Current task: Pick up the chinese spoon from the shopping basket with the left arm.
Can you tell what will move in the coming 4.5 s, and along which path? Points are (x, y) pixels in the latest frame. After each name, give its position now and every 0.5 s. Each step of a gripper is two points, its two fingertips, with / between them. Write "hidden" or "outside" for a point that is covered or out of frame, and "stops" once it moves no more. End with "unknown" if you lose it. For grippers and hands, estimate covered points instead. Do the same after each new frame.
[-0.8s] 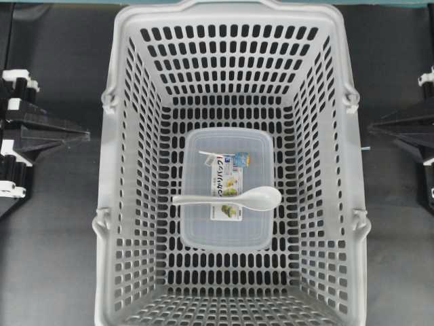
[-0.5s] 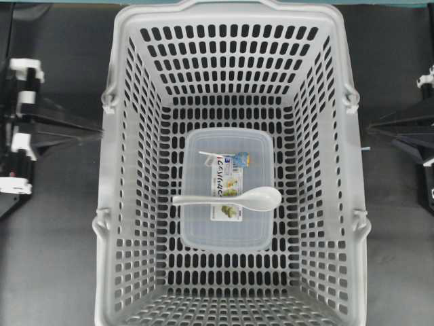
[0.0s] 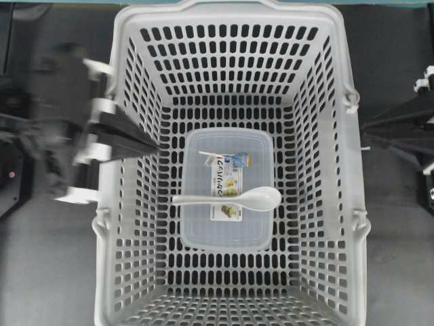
white chinese spoon: (232, 199) (232, 199) (232, 199) (232, 200) (233, 195) (237, 184) (239, 180) stops
robot's left gripper: (160, 147)/(159, 152) (219, 153)/(216, 183) (230, 171)/(224, 218) (230, 179)/(225, 222) (230, 194)/(228, 205) (237, 168)/(235, 182) stops
robot's right gripper: (371, 142)/(368, 119) (372, 156)/(367, 104) (372, 153)/(367, 102) (371, 151)/(367, 100) stops

